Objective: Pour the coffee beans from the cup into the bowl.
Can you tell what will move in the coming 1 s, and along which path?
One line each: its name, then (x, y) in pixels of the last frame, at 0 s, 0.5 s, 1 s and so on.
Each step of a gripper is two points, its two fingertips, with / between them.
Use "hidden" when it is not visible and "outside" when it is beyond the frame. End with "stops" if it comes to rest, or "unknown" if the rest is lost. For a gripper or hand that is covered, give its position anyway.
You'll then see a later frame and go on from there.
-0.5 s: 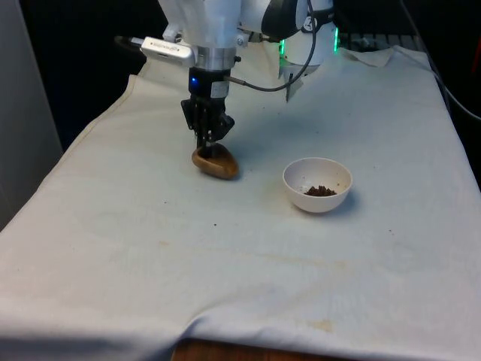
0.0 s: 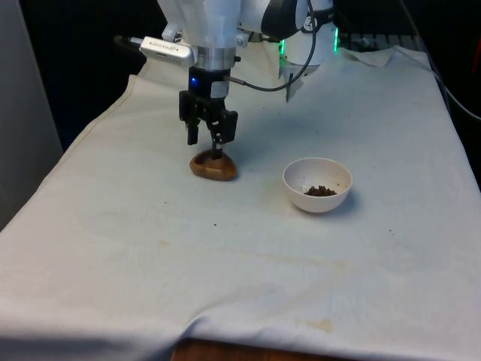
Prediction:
robot gripper: (192, 144)/(216, 158) (189, 130)/(219, 147) (191, 117)/(222, 135)

